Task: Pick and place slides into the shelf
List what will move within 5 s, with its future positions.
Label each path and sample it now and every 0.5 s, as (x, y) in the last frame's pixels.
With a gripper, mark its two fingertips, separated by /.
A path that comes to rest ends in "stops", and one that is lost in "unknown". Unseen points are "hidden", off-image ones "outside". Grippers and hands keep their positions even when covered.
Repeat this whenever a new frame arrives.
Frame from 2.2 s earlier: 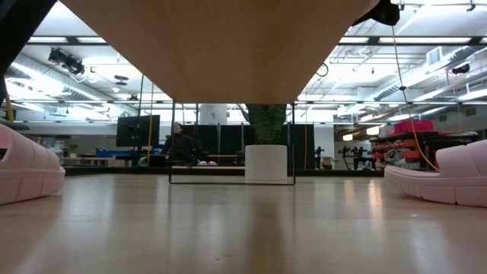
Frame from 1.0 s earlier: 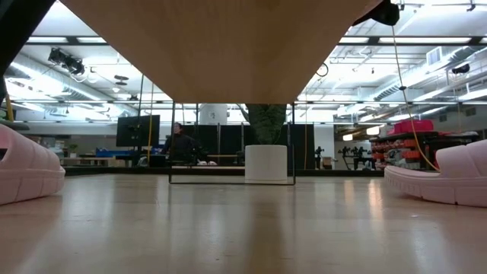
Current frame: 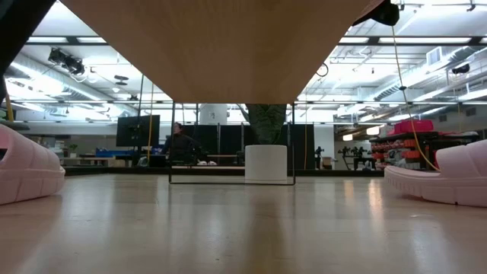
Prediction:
robot's left gripper: (334, 23)/(335, 21) (343, 20)/(345, 17) outside outside outside (117, 65)/(118, 64) (96, 73)/(96, 71) (90, 70)/(90, 68) (56, 77)/(54, 73) (62, 78)/(61, 75) (69, 82)/(69, 81)
robot's right gripper: (350, 22)/(351, 26) (350, 22)/(351, 26) (358, 15)/(359, 19) (360, 14)/(361, 18) (362, 11)/(363, 15) (359, 9)/(360, 13) (363, 12)/(365, 16) (381, 23)/(384, 27) (380, 26)/(383, 30) (443, 77)/(447, 82) (485, 93)/outside

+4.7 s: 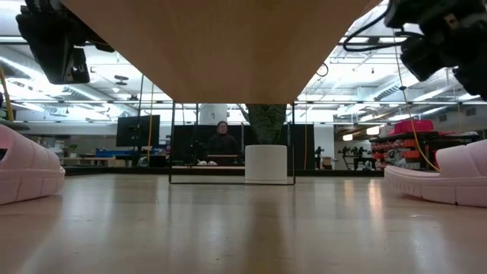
pink slide sandal: (454, 177) (454, 177) (454, 177) (453, 174) (451, 172) (450, 170) (441, 80) (415, 2) hidden hidden hidden
robot's left gripper: (68, 82)/(67, 79) (74, 81)/(73, 79) (78, 80)/(77, 78) (79, 81)/(79, 78) (81, 81)/(81, 78) (85, 83)/(85, 81) (91, 81)/(91, 79) (92, 80)/(91, 79) (92, 81)/(91, 79) (92, 81)/(91, 78) (83, 75)/(82, 72)
robot's right gripper: (483, 88)/outside outside outside outside outside outside outside (415, 12)/(416, 14) outside outside outside

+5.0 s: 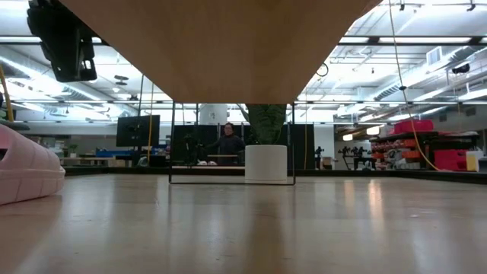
wooden shelf with black metal frame: (227, 65) (227, 65) (227, 65) (227, 65) (229, 65) (235, 65) stops
robot's left gripper: (83, 75)/(82, 72) (106, 17)/(105, 13) outside outside outside outside outside outside outside (107, 20)/(107, 17) (73, 95)/(73, 91)
robot's right gripper: outside outside (248, 2)/(248, 7) (233, 20)/(233, 25) (236, 28)/(235, 34) (245, 27)/(244, 34) (245, 33)/(244, 46) (247, 28)/(248, 58) (248, 17)/(249, 51) (283, 1)/(286, 23) outside/(312, 11)

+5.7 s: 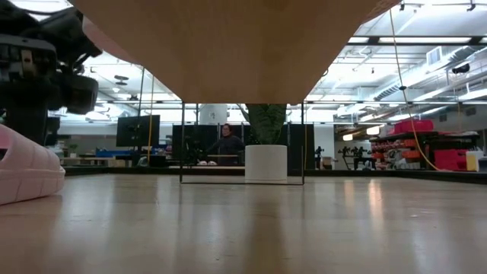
pink slide sandal: (17, 167) (17, 167) (17, 167) (17, 167) (17, 167) (16, 167) (13, 168) (10, 169) (9, 170) (6, 169) (3, 168)
robot's left gripper: (46, 149)/(45, 140) (42, 153)/(41, 139) (36, 144)/(34, 129) (31, 162)/(28, 145) (57, 141)/(53, 119) (47, 174)/(49, 161) (37, 175)/(36, 155) (33, 172)/(31, 149) (26, 176)/(20, 150) (9, 166)/(2, 139) (5, 162)/(3, 156)
robot's right gripper: outside/(320, 0) outside outside stops

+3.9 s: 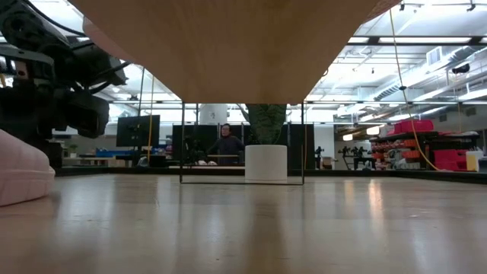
robot's left gripper: (23, 178)/(18, 154) (16, 167)/(10, 140) (13, 159)/(7, 143) outside outside outside outside (164, 8)/(165, 7) (164, 5)/(164, 4) (163, 10)/(164, 9) (156, 29)/(157, 29)

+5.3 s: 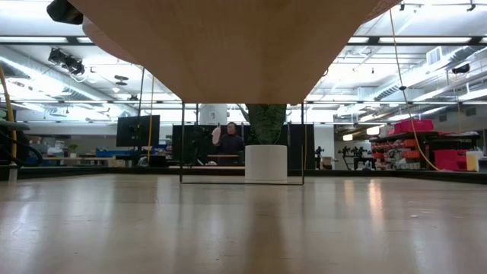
robot's left gripper: (150, 34)/(151, 33) (148, 36)/(151, 33) (144, 40)/(157, 28) outside outside outside outside (142, 3)/(142, 3) (131, 17)/(131, 17) (125, 32)/(125, 32) (121, 62)/(121, 62)

